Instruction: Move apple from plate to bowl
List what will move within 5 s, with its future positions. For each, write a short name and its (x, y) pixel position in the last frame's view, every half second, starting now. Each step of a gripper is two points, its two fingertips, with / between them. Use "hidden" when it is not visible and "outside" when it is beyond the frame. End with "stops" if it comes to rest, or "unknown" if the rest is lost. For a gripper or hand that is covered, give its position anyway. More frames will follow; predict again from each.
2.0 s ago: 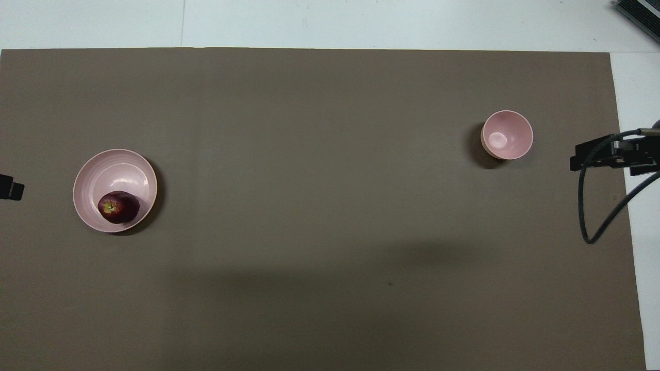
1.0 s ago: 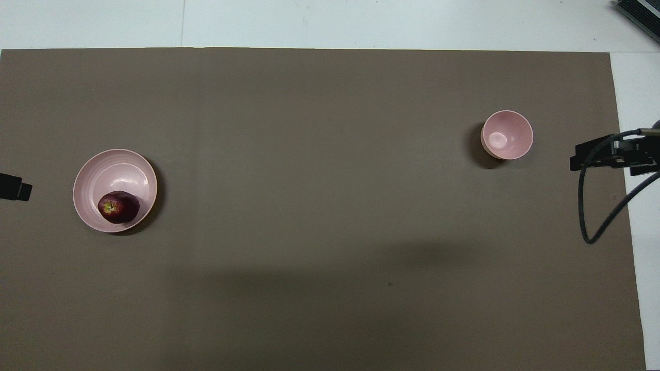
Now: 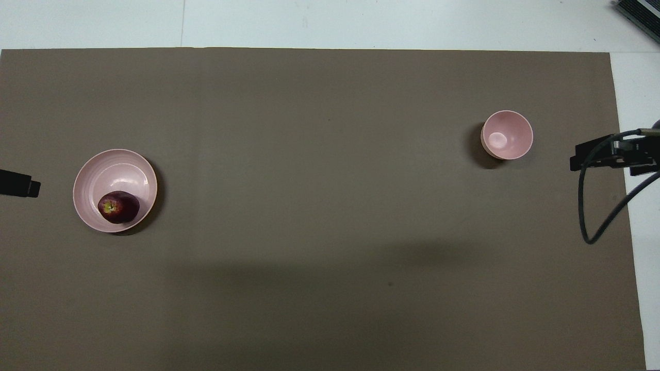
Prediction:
dark red apple: (119, 207) (119, 207) (119, 207) (119, 207) (119, 207) (119, 207) (119, 209) (115, 206) (122, 193) (170, 186) (216, 180)
robot's left gripper: (31, 189)/outside (59, 184)/(2, 178) (91, 185)/(42, 180) (110, 197)/(66, 193) (131, 199)/(92, 195) (135, 200)/(97, 197) (134, 205)/(102, 202) (129, 201)/(98, 198) (134, 186)/(103, 187) (181, 177)/(156, 181) (221, 167)/(205, 177)
robot's right gripper: (631, 169)/(574, 164) (631, 169)/(574, 164) (631, 169)/(574, 164) (631, 169)/(574, 164) (631, 169)/(574, 164) (631, 169)/(574, 164) (631, 169)/(574, 164) (631, 169)/(575, 164) (606, 178)/(553, 166) (533, 207)/(490, 177) (478, 218)/(444, 177)

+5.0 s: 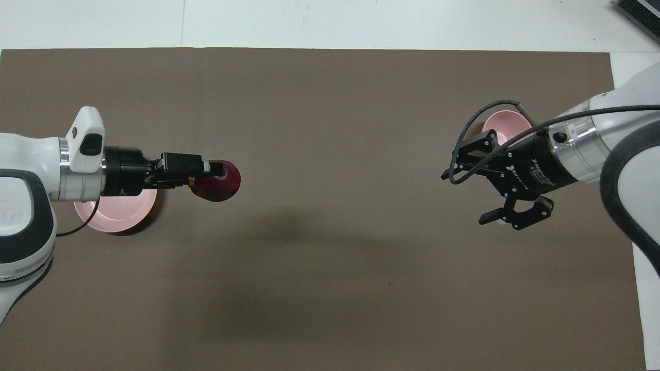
dark red apple: (214, 180) (252, 169) (290, 171) (314, 181) (318, 182) (318, 183) (319, 184) (322, 185) (324, 186) (325, 187) (346, 183)
robot's left gripper: (220, 168)/(203, 177) (246, 156)/(239, 169) (291, 155)/(283, 169) (314, 167)/(302, 179) (317, 169)/(305, 181) (317, 169)/(305, 180) (318, 169)/(306, 181) (320, 171)/(308, 184) (323, 172)/(311, 187) (324, 172)/(312, 187) (328, 178)/(312, 193)
robot's right gripper: (480, 218)/(445, 177) (439, 215)/(411, 169) (383, 210)/(366, 161) (360, 198)/(354, 147) (336, 196)/(332, 147) (330, 207)/(322, 157) (329, 214)/(318, 165) (328, 216)/(317, 165) (322, 213)/(312, 164) (322, 210)/(313, 168) (340, 208)/(329, 167)

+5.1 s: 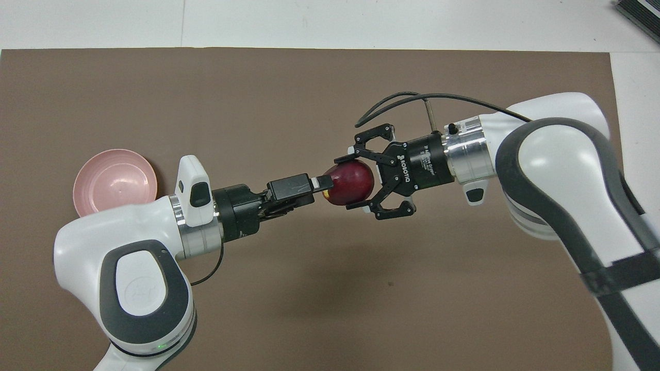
dark red apple: (349, 182) (414, 167) (473, 158) (527, 140) (530, 133) (520, 133) (510, 134) stops
robot's left gripper: (328, 179)/(312, 193) (319, 204)/(287, 207) (232, 216)/(196, 212) (150, 196)/(107, 190) (84, 180)/(28, 173) (41, 189)/outside (37, 184)/outside (32, 178)/outside (35, 180)/outside (34, 181)/outside (31, 183)/outside
robot's right gripper: (346, 205)/(336, 164) (414, 187)/(400, 150) (485, 175)/(466, 143) (536, 151)/(511, 128) (541, 141)/(516, 122) (532, 145)/(509, 127) (518, 145)/(496, 128) (526, 143)/(497, 123) (538, 134)/(503, 117) (571, 129)/(527, 121) (608, 156)/(555, 151)

